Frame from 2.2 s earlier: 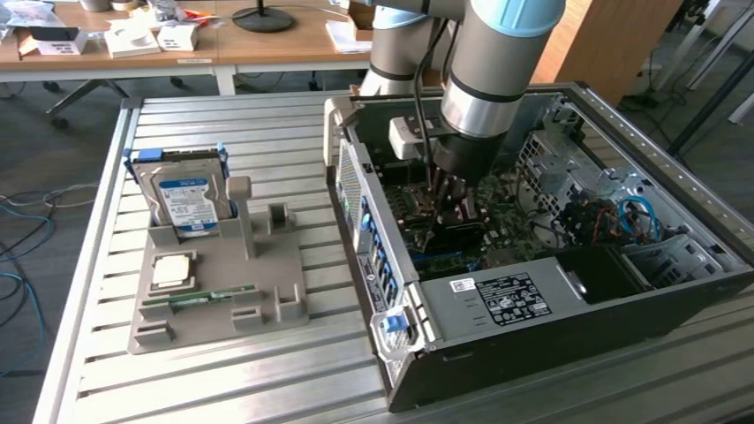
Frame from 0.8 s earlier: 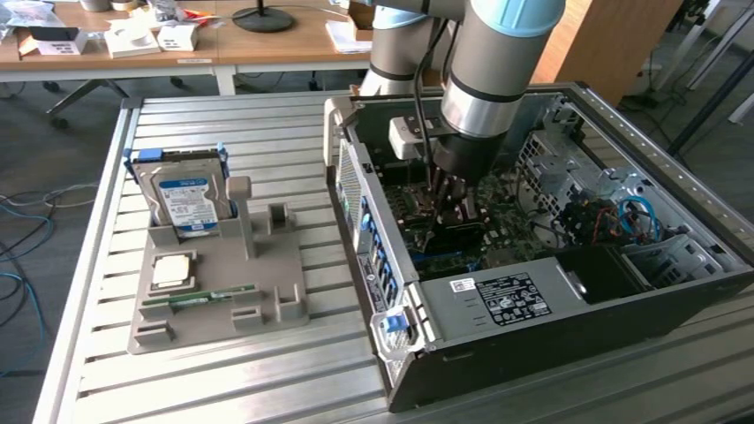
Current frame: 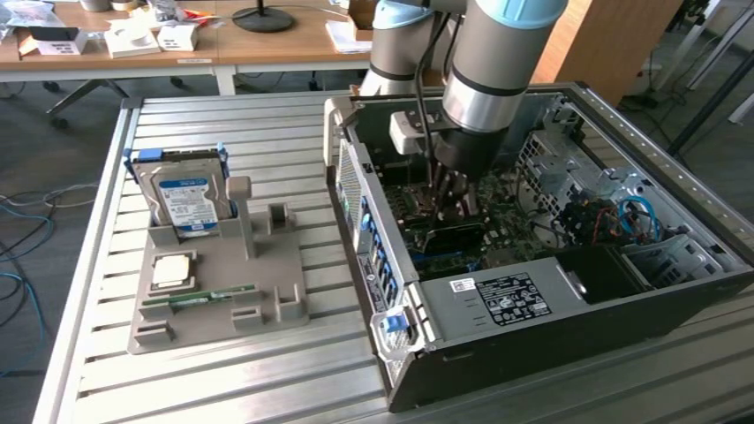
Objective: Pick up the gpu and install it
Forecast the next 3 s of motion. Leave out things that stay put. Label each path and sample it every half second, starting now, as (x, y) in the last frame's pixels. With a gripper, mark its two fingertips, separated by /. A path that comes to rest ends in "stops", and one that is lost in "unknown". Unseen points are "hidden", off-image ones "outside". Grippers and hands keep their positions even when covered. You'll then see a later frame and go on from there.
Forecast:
gripper: (438, 223)/(438, 224) (439, 219)/(440, 220) (441, 215)/(441, 216) (442, 211)/(442, 211) (444, 206)/(444, 206) (445, 201)/(445, 201) (446, 198)/(446, 199)

